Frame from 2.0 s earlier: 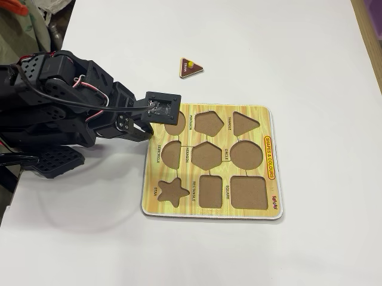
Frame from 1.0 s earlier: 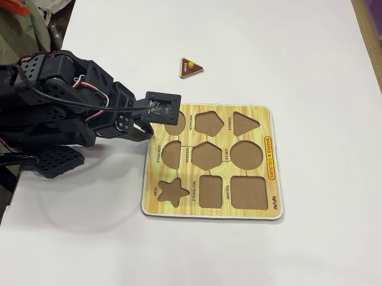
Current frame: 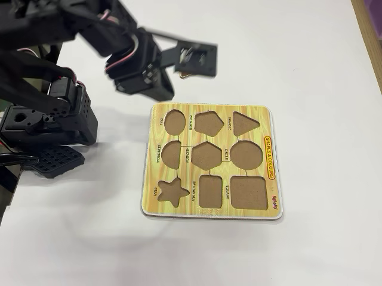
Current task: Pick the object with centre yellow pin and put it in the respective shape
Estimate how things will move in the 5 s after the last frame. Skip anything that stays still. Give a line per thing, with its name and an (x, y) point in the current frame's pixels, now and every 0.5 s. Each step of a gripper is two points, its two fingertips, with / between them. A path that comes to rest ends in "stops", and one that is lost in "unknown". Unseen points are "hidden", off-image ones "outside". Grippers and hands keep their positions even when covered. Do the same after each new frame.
gripper: (174, 100)/(174, 100) (191, 67)/(191, 67) (179, 54)/(179, 54) (191, 48)/(191, 48) (185, 57)/(186, 63) (192, 55)/(193, 61) (192, 56)/(193, 62) (195, 58)/(196, 64) (195, 63)/(196, 69) (194, 65)/(196, 71) (186, 70)/(188, 76)

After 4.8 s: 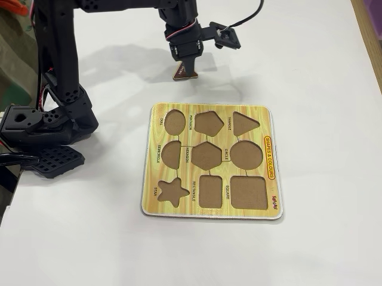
brown triangle piece with yellow pin: (184, 71) (184, 72) (184, 72) (184, 72) (191, 75) (201, 80) (212, 92) (219, 111) (231, 116) (237, 116) (242, 118)
gripper: (188, 70)/(189, 75) (186, 70)/(188, 76) (185, 72)/(186, 78) (184, 72)/(185, 76) (184, 73)/(185, 76) (197, 75)/(198, 79) (211, 88)/(212, 92) (217, 108)/(219, 111) (228, 111)/(231, 114) (232, 112)/(235, 115) (239, 112)/(242, 115)

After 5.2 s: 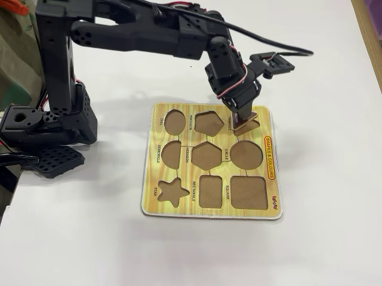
brown triangle piece with yellow pin: (244, 119) (242, 127) (244, 127) (247, 123) (246, 120) (244, 122) (244, 122) (244, 122) (243, 124) (243, 125) (246, 124)
gripper: (239, 114)/(242, 117) (238, 123)/(241, 127) (238, 124)/(241, 127) (244, 120)/(247, 124) (241, 117)/(244, 120) (240, 118)/(243, 121) (240, 118)/(243, 121) (240, 118)/(243, 121) (238, 121)/(241, 124) (238, 121)/(241, 124) (242, 119)/(245, 122)

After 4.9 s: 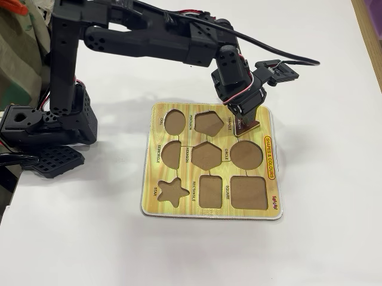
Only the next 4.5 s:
gripper: (242, 119)/(245, 122) (241, 115)/(244, 119) (241, 115)/(245, 118) (241, 115)/(249, 123) (235, 108)/(241, 118) (211, 112)/(214, 123) (181, 128)/(178, 141) (169, 136)/(165, 148) (164, 140)/(160, 152) (154, 143)/(150, 154)

